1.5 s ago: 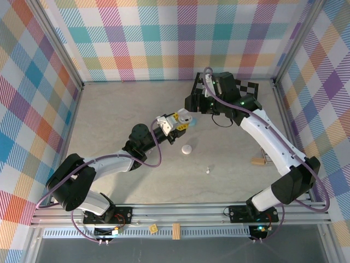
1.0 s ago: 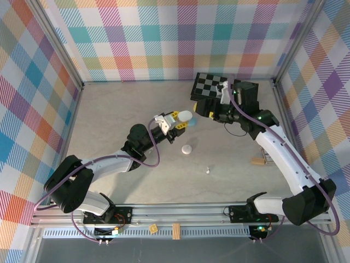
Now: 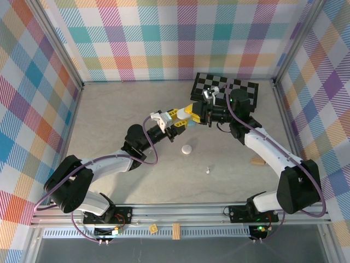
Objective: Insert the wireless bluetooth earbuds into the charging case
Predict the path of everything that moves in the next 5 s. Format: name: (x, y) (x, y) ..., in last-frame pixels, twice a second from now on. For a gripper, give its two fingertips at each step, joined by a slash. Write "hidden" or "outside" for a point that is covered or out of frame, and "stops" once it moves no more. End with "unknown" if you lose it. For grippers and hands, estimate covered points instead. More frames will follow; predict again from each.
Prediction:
white oval charging case: (183, 113) (197, 120) (210, 127) (214, 131) (214, 133) (214, 133) (214, 133) (214, 133) (214, 133) hidden hidden
robot's left gripper: (183, 113)/(188, 119) (178, 109)/(191, 127) (174, 123)/(186, 139) (168, 132)/(184, 140) (173, 135)/(193, 135) (176, 146)/(193, 142) (178, 149)/(192, 146) (181, 150)/(192, 147) (183, 148)/(191, 146) (189, 127)/(198, 131) (192, 126)/(198, 134)
robot's right gripper: (186, 111)/(186, 114) (195, 109)/(196, 112) (212, 124)/(213, 127) (214, 127)/(221, 133) (226, 117)/(238, 123) (229, 121)/(242, 127) (229, 121)/(242, 127) (227, 122)/(239, 127) (227, 121)/(239, 127) (227, 119)/(239, 123) (214, 127)/(223, 128)

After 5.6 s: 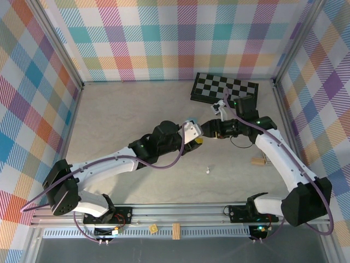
white round charging case: (199, 133) (199, 130) (199, 120) (198, 113) (197, 116) (197, 120) (195, 128) (187, 135) (182, 135) (180, 136) (179, 136)
robot's left gripper: (196, 130)/(201, 139) (195, 129)/(201, 139) (189, 120)/(203, 137) (198, 119)/(204, 129) (201, 122)/(202, 126) (202, 125)/(202, 127) (200, 133)/(200, 136) (189, 138)/(190, 141) (184, 137)/(185, 141) (182, 138)/(183, 142) (181, 139)/(182, 143)
robot's right gripper: (198, 132)/(203, 132) (198, 131)/(199, 131) (202, 119)/(204, 119) (202, 111)/(203, 110) (201, 118)/(201, 117) (202, 122)/(202, 117) (200, 121)/(204, 113) (206, 125)/(215, 125) (206, 157)/(217, 162) (199, 165)/(210, 169) (193, 167)/(205, 169)

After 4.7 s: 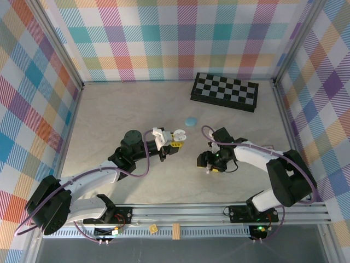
white round charging case: (179, 136) (178, 136) (178, 136) (178, 136) (178, 136) (178, 137) (180, 137) (186, 136) (192, 135) (196, 134) (198, 134)
robot's left gripper: (181, 139)/(183, 142) (180, 138)/(182, 142) (179, 139)/(181, 142) (180, 139)/(181, 142) (180, 139)/(181, 142) (180, 139)/(181, 143) (181, 140)/(182, 143) (186, 138)/(187, 141) (197, 138)/(198, 141) stops
robot's right gripper: (198, 166)/(209, 169) (190, 167)/(201, 168) (199, 163)/(210, 166) (202, 167)/(209, 170) (203, 171)/(208, 173) (205, 172)/(208, 173) (205, 163)/(209, 164) (208, 143)/(211, 144) (206, 136)/(210, 137) (205, 135)/(209, 136) (205, 131)/(208, 132)

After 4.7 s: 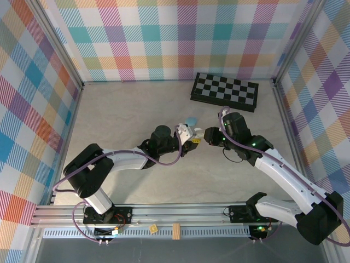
white round charging case: (198, 134) (198, 134) (199, 135) (199, 133) (199, 134) (188, 130) (157, 121) (142, 119) (141, 122) stops
white earbud: hidden hidden hidden hidden hidden (188, 130) (159, 121) (145, 119) (144, 123) stops
robot's left gripper: (199, 137)/(200, 140) (200, 140)/(201, 143) (201, 139)/(202, 142) (201, 139)/(202, 141) (202, 138)/(203, 141) (195, 136)/(196, 138) (157, 121)/(160, 123) (142, 120)/(145, 122) (145, 125)/(148, 127) stops
robot's right gripper: (205, 134)/(208, 134) (204, 130)/(207, 131) (203, 131)/(206, 132) (202, 132)/(205, 132) (200, 133)/(206, 133) (203, 130)/(214, 131) (187, 133)/(197, 135) (160, 138)/(168, 139) (149, 142)/(157, 142) (147, 148)/(154, 148) (147, 152)/(152, 151)

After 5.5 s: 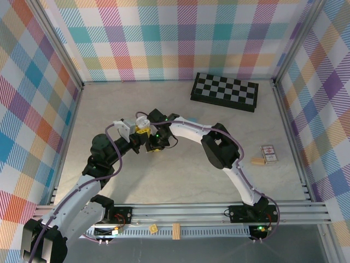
white earbud: (149, 152) (156, 152) (156, 152) (155, 156) (155, 157) (156, 159) (158, 161) (160, 163) (161, 163) (162, 164) (170, 164)
robot's right gripper: (149, 151)/(152, 151) (162, 148)/(165, 148) (152, 142)/(157, 142) (152, 155)/(157, 154) (149, 150)/(154, 149) (141, 155)/(147, 154) (155, 161)/(160, 159) (159, 159)/(165, 157) (154, 163)/(159, 159) (158, 164)/(161, 161) (164, 162)/(167, 159)

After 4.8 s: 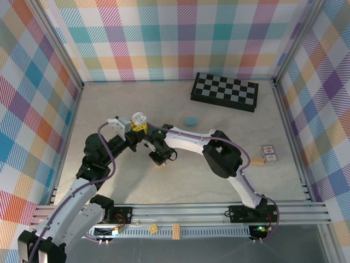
white round charging case: (139, 119) (142, 120) (144, 121) (144, 121) (145, 121) (146, 121) (148, 121) (151, 121) (165, 125) (179, 128) (181, 129)
white earbud: (141, 120) (144, 121) (147, 122) (147, 122) (147, 122) (148, 122) (150, 122) (154, 122) (167, 126) (181, 129) hidden
white earbud: (163, 164) (181, 165) (195, 166) (195, 166) (195, 165) (196, 163) (198, 160) (199, 158) hidden hidden hidden
robot's left gripper: (144, 122)/(146, 124) (145, 123)/(148, 125) (148, 124)/(151, 126) (149, 124)/(151, 126) (148, 124)/(151, 126) (149, 124)/(152, 127) (149, 124)/(152, 127) (154, 125)/(156, 127) (166, 129)/(168, 131) (180, 133)/(182, 135) (184, 133)/(185, 136)
robot's right gripper: (159, 163)/(162, 160) (179, 161)/(182, 159) (192, 164)/(196, 162) (189, 160)/(196, 158) (191, 163)/(196, 161) (192, 164)/(196, 162) (194, 165)/(197, 164) (197, 153)/(200, 152) (196, 131)/(199, 129) (188, 124)/(191, 123) (182, 126)/(185, 124)

